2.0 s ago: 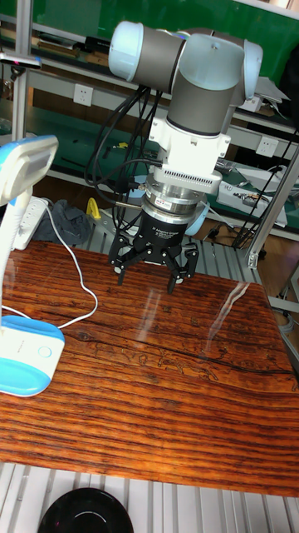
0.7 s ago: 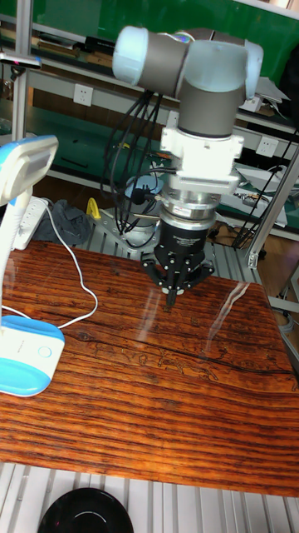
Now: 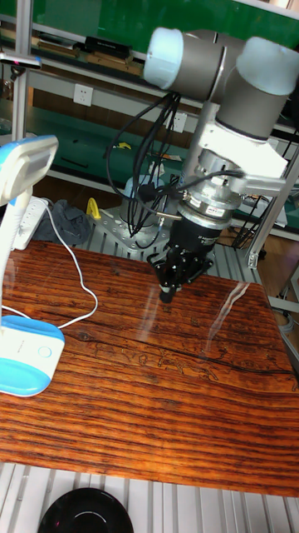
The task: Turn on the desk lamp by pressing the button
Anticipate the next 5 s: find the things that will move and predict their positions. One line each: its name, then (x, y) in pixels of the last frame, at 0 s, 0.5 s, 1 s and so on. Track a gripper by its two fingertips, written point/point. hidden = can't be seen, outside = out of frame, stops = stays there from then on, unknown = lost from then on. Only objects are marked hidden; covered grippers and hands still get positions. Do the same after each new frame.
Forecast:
black two-finger gripper: (164, 301)/(167, 301) (148, 297)/(150, 297) (130, 297)/(132, 296) (117, 299)/(119, 298) (111, 295)/(113, 294) (104, 295)/(106, 294) (97, 298)/(99, 297) (90, 301)/(92, 300) (74, 305)/(76, 303) (61, 310)/(63, 309) (53, 318)/(55, 316)

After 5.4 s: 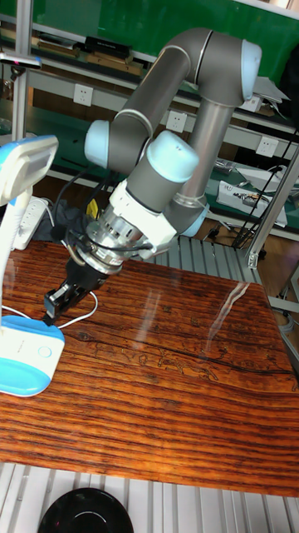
black two-finger gripper: (46, 324)/(48, 323) (43, 332)/(45, 331) (41, 340)/(43, 339) (41, 344)/(43, 343) (42, 349)/(44, 348) (43, 349)/(44, 347) (43, 348)/(45, 346) (42, 349)/(44, 347) (42, 350)/(43, 348) (44, 349)/(46, 347) (50, 344)/(52, 343)

